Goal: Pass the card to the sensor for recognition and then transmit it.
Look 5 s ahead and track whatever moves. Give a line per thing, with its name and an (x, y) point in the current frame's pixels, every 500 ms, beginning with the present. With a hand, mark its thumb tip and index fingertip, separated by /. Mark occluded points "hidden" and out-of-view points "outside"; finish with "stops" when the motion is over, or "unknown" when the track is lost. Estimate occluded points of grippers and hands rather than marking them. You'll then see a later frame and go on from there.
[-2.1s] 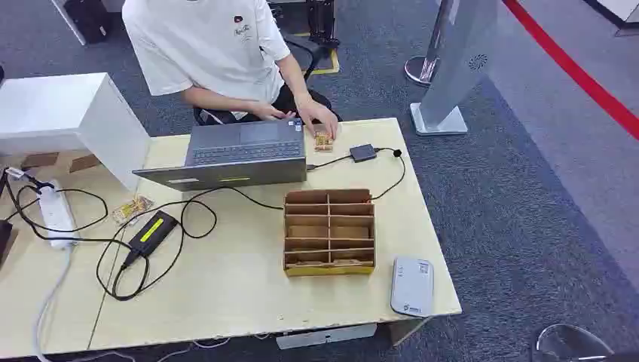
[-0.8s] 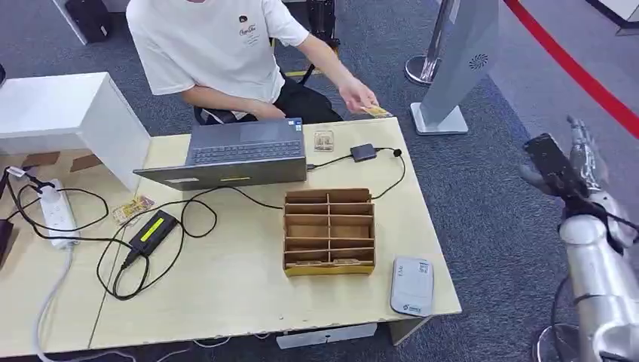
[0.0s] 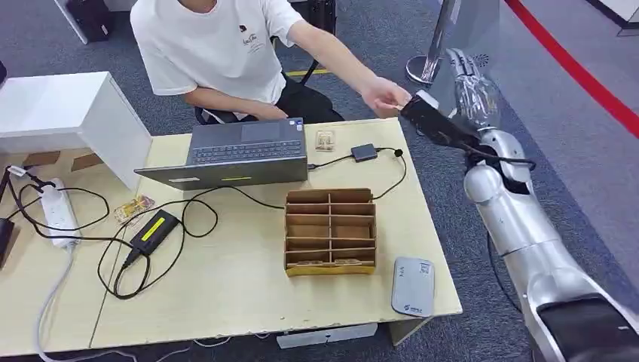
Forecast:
yellow printed card: (405, 108) (402, 106) (415, 98) (420, 114) (434, 179) (422, 227) (419, 248) (427, 264) (413, 192) (399, 120) (360, 100)
five-fingered robot hand: (423, 112)/(448, 51) (419, 113)/(431, 70) (423, 107)/(424, 91) (431, 121)/(429, 101) (442, 183)/(446, 171) (431, 229)/(430, 218) (424, 251)/(424, 239) (432, 268)/(432, 256) (418, 196)/(419, 184) (403, 124)/(405, 112) (371, 105)/(366, 77)
human hand on the right: (397, 108)/(405, 107) (393, 107)/(399, 106) (394, 106)/(396, 102) (219, 80)/(220, 90) (196, 83)/(187, 98) (185, 65)/(178, 77) (177, 40)/(168, 48) (173, 61)/(166, 72) (246, 84)/(254, 86) (320, 107)/(343, 100) (337, 116)/(357, 106)
human hand on the left: (284, 113)/(285, 119) (282, 113)/(284, 119) (282, 113)/(284, 119) (284, 113)/(285, 119) (290, 99)/(287, 108) (282, 54)/(286, 57) (280, 50)/(283, 54) (274, 57)/(280, 59) (273, 57)/(280, 62) (273, 58)/(280, 65) (276, 59)/(284, 68)

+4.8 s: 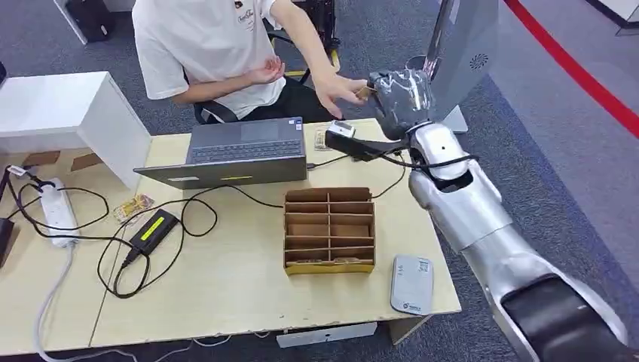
yellow printed card: (368, 93) (348, 112) (331, 130) (324, 141) stops
five-fingered robot hand: (373, 99)/(370, 84) (368, 114)/(359, 68) (376, 124)/(365, 59) (401, 134)/(397, 70) (424, 157)/(426, 94) (446, 179)/(455, 119) (454, 244)/(464, 203) (434, 288)/(440, 251) (395, 317)/(397, 275) (372, 306)/(369, 260) (357, 297)/(350, 247)
human hand on the right: (339, 116)/(362, 101) (333, 117)/(349, 114) (330, 123)/(340, 124) (329, 132)/(338, 131) (322, 136)/(332, 138) (315, 140)/(327, 146) stops
human hand on the left: (276, 58)/(284, 68) (276, 60)/(284, 69) (276, 61)/(285, 69) (276, 62)/(286, 70) (277, 66)/(286, 73) (278, 69)/(286, 77) (289, 105)/(288, 114) (284, 114)/(286, 120) (257, 117)/(257, 124) stops

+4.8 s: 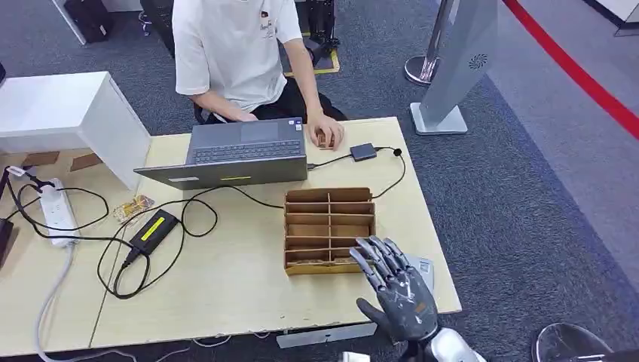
five-fingered robot hand: (357, 300)/(351, 251) (356, 292)/(349, 240) (353, 287)/(345, 232) (348, 286)/(339, 231) (344, 286)/(335, 231) (342, 289)/(334, 232) (342, 288)/(335, 232) (347, 284)/(342, 228) (351, 279)/(348, 228) (352, 272)/(349, 242) (353, 266)/(351, 254)

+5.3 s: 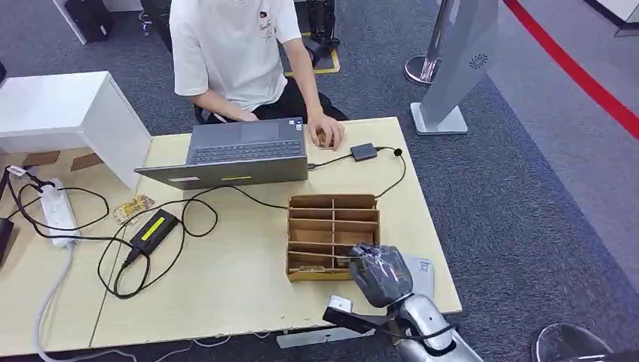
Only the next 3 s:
yellow printed card: (348, 261) (353, 252) (357, 191) (362, 119) (342, 106) (324, 125) (329, 135)
five-fingered robot hand: (352, 265)/(351, 252) (356, 254)/(356, 240) (365, 191)/(364, 175) (366, 119)/(369, 103) (354, 123)/(358, 81) (396, 142)/(409, 78) (453, 152)/(470, 92)
human hand on the right: (316, 143)/(329, 145) (316, 143)/(329, 145) (321, 118)/(333, 136) (345, 105)/(351, 117) (337, 104)/(347, 111) (319, 118)/(329, 123) (321, 127)/(332, 131)

